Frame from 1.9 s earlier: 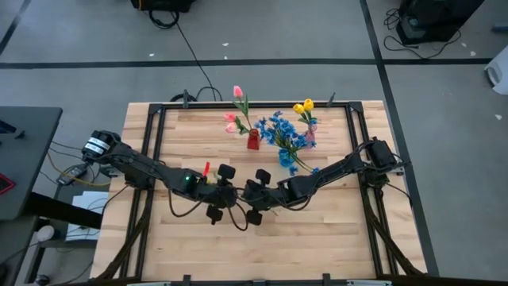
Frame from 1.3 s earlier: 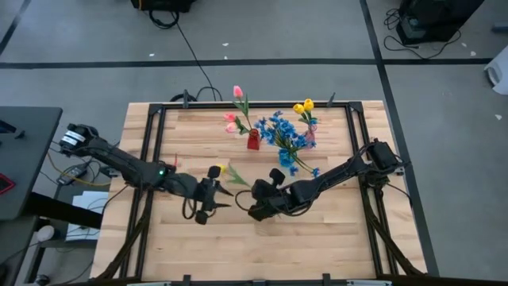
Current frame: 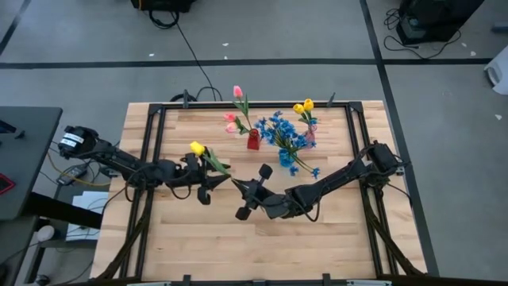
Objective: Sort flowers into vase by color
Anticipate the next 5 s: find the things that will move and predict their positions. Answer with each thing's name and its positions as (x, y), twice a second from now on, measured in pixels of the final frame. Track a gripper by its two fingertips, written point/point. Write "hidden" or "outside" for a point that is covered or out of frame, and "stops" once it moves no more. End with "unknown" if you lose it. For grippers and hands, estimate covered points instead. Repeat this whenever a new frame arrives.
yellow tulip: (219, 167) (222, 169) (224, 172) (227, 173) (244, 171) (288, 160) (326, 127) (340, 105) (339, 101) (333, 93) (326, 99)
robot's left gripper: (231, 166)/(231, 174) (232, 173)/(232, 173) (237, 178)/(237, 178) (236, 180)/(236, 181) (234, 175)/(233, 186) (233, 183)/(231, 194) (229, 174)/(229, 185) (228, 175)/(228, 185) (227, 170)/(227, 181) stops
robot's right gripper: (233, 180)/(233, 179) (232, 186)/(235, 179) (229, 186)/(234, 176) (233, 181)/(233, 179) (247, 176)/(247, 176) (292, 176)/(292, 175) (323, 138)/(323, 138) (337, 115)/(337, 114) (330, 112)/(330, 112) (326, 101)/(326, 101) (321, 107)/(321, 107)

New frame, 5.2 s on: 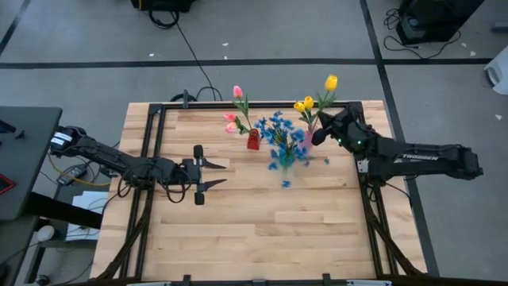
yellow tulip: (323, 102) (319, 107) (315, 112) stops
robot's left gripper: (226, 167)/(226, 178) (226, 167)/(226, 178) (220, 166)/(221, 177) (203, 160)/(203, 170) (192, 153)/(193, 163) (188, 150)/(190, 160) (194, 162)/(195, 171) stops
robot's right gripper: (318, 112)/(318, 112) (309, 121)/(312, 119) (312, 127)/(318, 122) (325, 131)/(330, 126) (331, 134)/(334, 130) (329, 133)/(332, 128) (319, 142)/(321, 138) stops

